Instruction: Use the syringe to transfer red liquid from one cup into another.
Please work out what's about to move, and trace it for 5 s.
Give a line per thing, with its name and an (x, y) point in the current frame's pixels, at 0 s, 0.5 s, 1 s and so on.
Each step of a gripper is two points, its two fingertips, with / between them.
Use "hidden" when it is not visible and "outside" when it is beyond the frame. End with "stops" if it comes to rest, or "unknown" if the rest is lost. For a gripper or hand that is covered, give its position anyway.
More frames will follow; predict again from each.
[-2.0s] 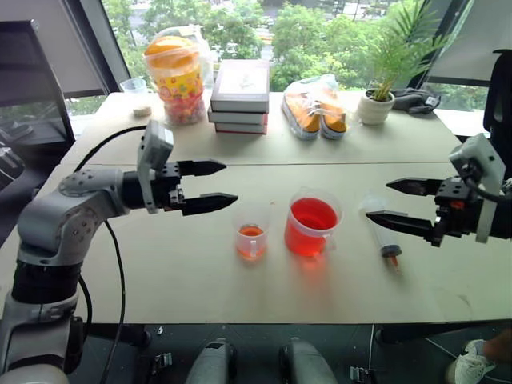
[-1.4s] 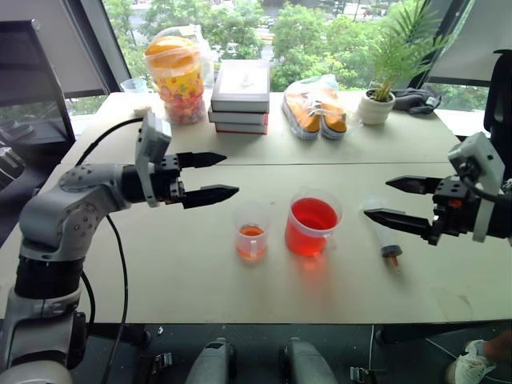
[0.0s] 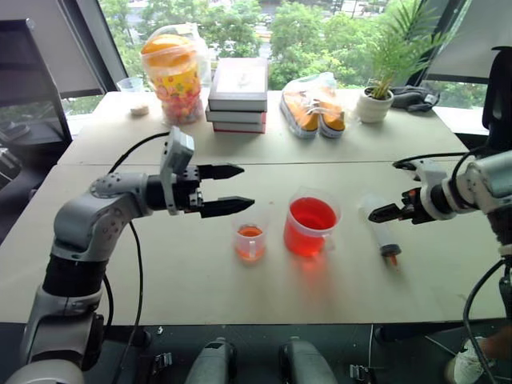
clear plastic syringe: (382, 229) (389, 226) (376, 172) (351, 115) (329, 156) (320, 174) (320, 176) (318, 178) (324, 174) (329, 168) (328, 162)
left gripper: (244, 170)/(255, 202) (243, 174)/(254, 206) (244, 170)/(254, 201) (249, 160)/(259, 191) (261, 147)/(272, 180) (296, 135)/(305, 169) (328, 140)/(332, 167) (334, 147)/(335, 151) (342, 139)/(344, 143) (346, 130)/(348, 134) (332, 126)/(335, 142)
right gripper: (373, 214)/(369, 219) (372, 216)/(368, 222) (368, 160)/(355, 168) (356, 99)/(332, 110) (334, 141)/(311, 153) (324, 161)/(302, 174) (323, 163)/(301, 177) (322, 165)/(299, 177) (328, 160)/(306, 173) (330, 161)/(307, 174) (330, 156)/(307, 169)

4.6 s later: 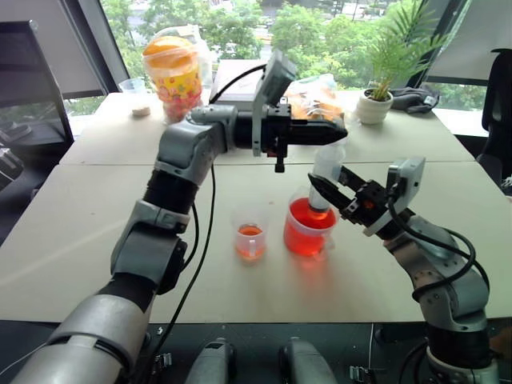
clear plastic syringe: (329, 167) (328, 161) (327, 154) (312, 156) (286, 162) (260, 169) (259, 166) (251, 176) (248, 176) (264, 155) (285, 130)
left gripper: (346, 130)/(348, 134) (329, 125)/(332, 144) (311, 120)/(317, 154) (280, 112)/(288, 145) (261, 104)/(270, 135) (242, 95)/(252, 124) (261, 114)/(262, 118) (254, 124)/(255, 128) (251, 129)/(253, 133) (244, 143)/(245, 157) (235, 160)/(235, 186)
right gripper: (330, 161)/(307, 174) (330, 155)/(308, 168) (330, 149)/(308, 163) (313, 151)/(292, 164) (287, 157)/(268, 171) (261, 163)/(243, 179) (260, 160)/(242, 176) (252, 166)/(234, 182) (249, 161)/(231, 176) (266, 140)/(247, 154) (288, 114)/(267, 126)

